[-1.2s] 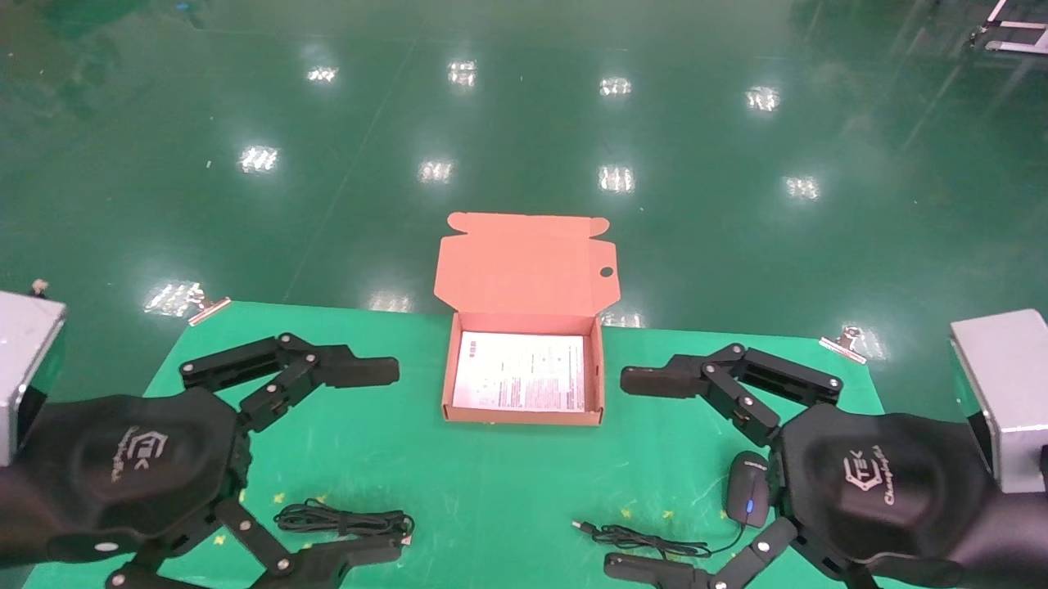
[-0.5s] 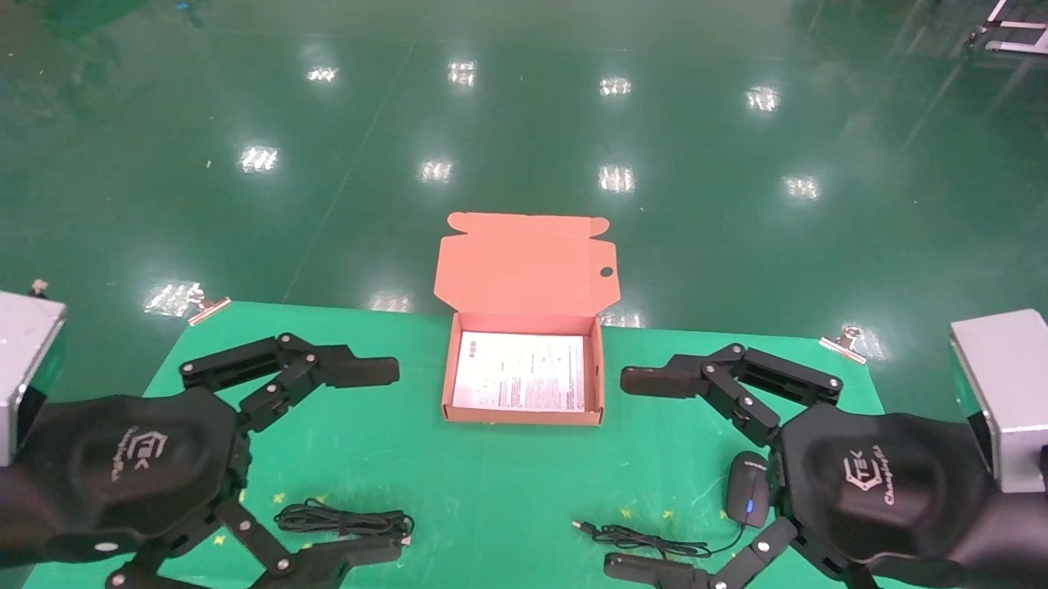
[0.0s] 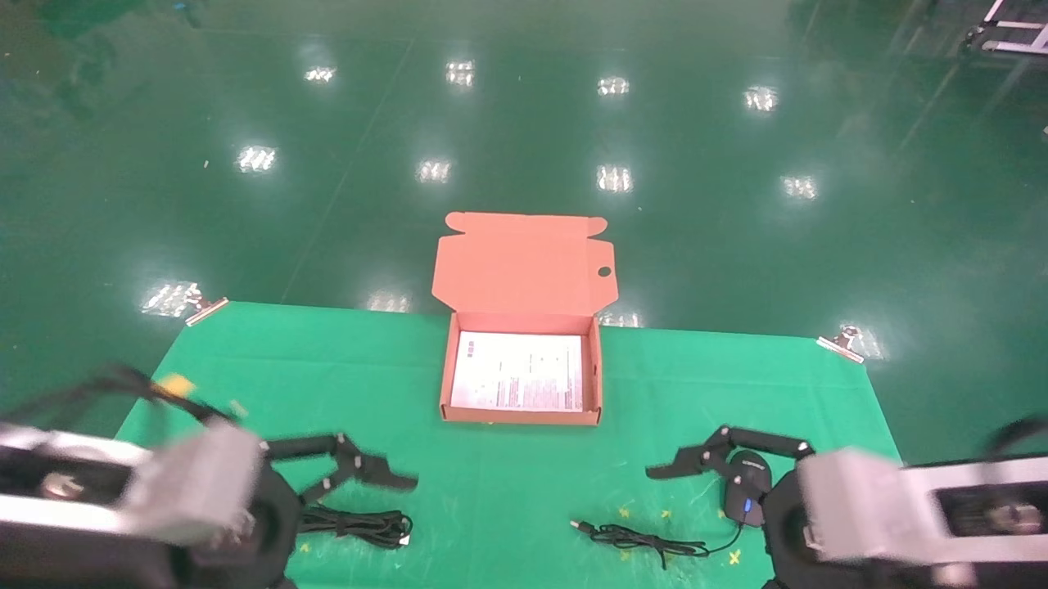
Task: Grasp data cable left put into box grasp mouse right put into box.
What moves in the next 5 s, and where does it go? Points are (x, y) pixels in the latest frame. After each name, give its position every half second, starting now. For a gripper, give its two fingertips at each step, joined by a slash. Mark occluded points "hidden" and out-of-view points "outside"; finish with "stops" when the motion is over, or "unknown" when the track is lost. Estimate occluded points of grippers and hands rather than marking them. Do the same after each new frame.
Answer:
bundled black data cable: (344, 522) (344, 522) (344, 522) (344, 522) (344, 522) (344, 522) (344, 523) (346, 525) (342, 480) (353, 331) (380, 175)
black wired mouse: (747, 489) (747, 489) (747, 489) (747, 489) (747, 489) (747, 489) (747, 489) (747, 489) (748, 466) (672, 341) (558, 203)
robot's left gripper: outside/(410, 494) outside/(363, 507) (334, 573)/(341, 503) (340, 566)/(343, 501) (329, 566)/(335, 502) (331, 562)/(336, 506) (335, 551)/(338, 519) (337, 542)/(338, 530) (332, 509)/(333, 501) (343, 348)/(343, 340) (367, 178)/(366, 169)
robot's right gripper: outside/(657, 501) outside/(721, 523) outside/(709, 515) outside/(690, 521) outside/(679, 521) (690, 587)/(678, 525) (685, 575)/(677, 537) (681, 562)/(678, 549) (695, 496)/(695, 492) (682, 260)/(682, 257) (582, 78)/(583, 74)

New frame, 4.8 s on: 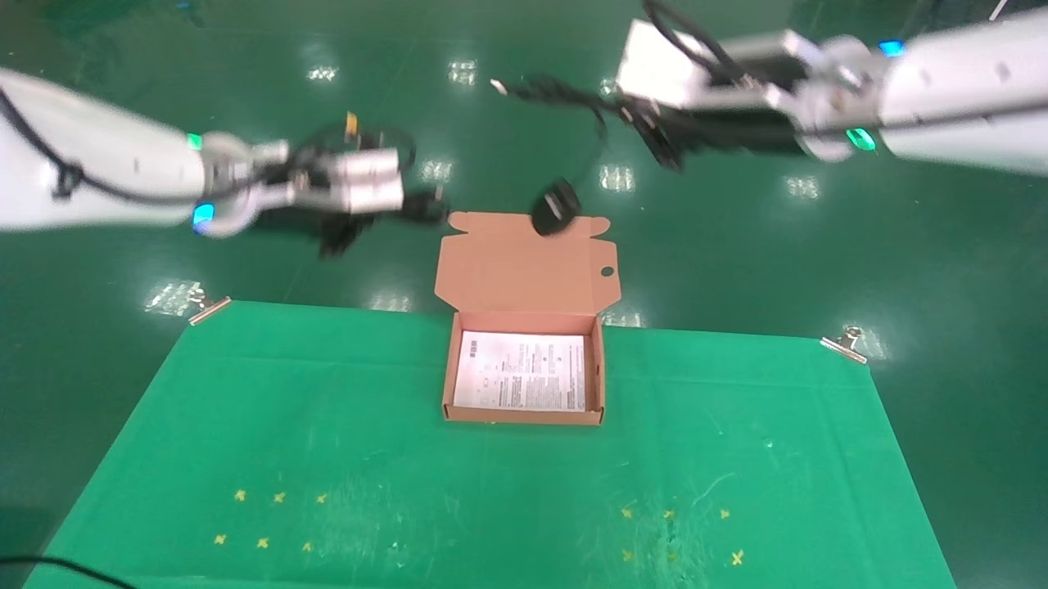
bundled black data cable: (377, 209) (385, 123) (329, 154) (297, 172) (298, 173) (298, 173) (333, 192) (420, 249) (490, 315) (523, 359) (533, 375)
black wired mouse: (555, 208) (562, 195) (519, 244) (508, 320) (497, 358) (518, 380) (514, 385) (510, 388) stops
robot's left gripper: (362, 233)/(361, 225) (364, 145)/(362, 136) (308, 169)/(306, 160) (279, 185)/(277, 176) (278, 186)/(276, 177) (278, 186)/(276, 177) (296, 197)/(295, 188) (398, 255)/(398, 248) (473, 310)/(474, 303) (508, 355)/(509, 348) (515, 368)/(516, 360)
robot's right gripper: (616, 131)/(617, 127) (556, 53)/(557, 48) (531, 126)/(532, 122) (504, 222)/(504, 219) (526, 303)/(528, 300) (538, 336)/(539, 333) (545, 352)/(547, 348) (592, 327)/(600, 311) (661, 308)/(682, 269) (691, 317)/(722, 265) (697, 317)/(729, 262)

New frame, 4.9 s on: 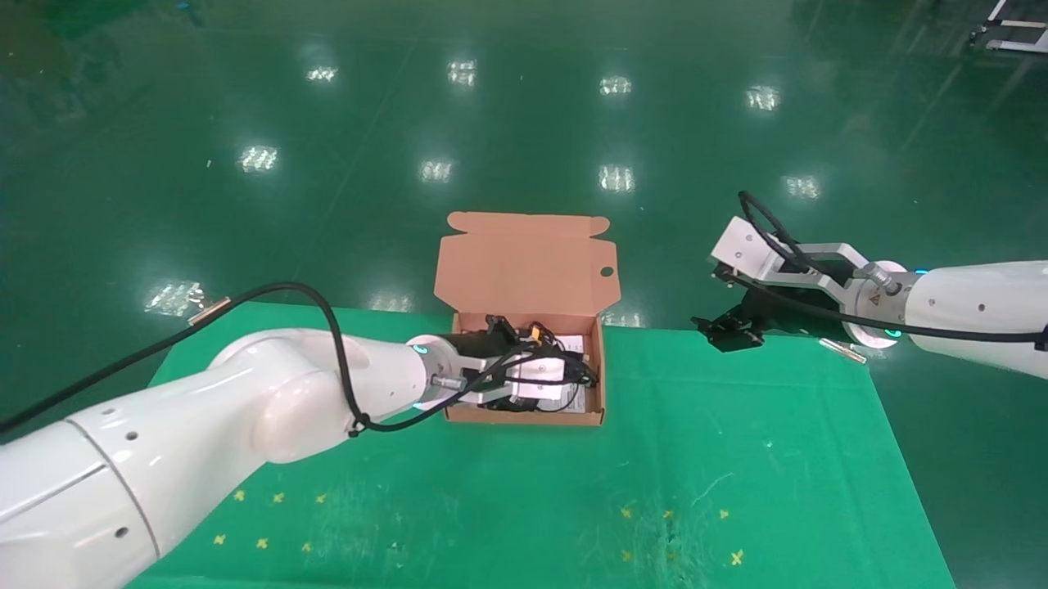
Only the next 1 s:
robot's left gripper: (515, 368)/(516, 361) (509, 343)/(510, 324) (494, 356)/(486, 315)
robot's right gripper: (696, 319)/(729, 264) (701, 292)/(732, 233) (696, 312)/(724, 251)

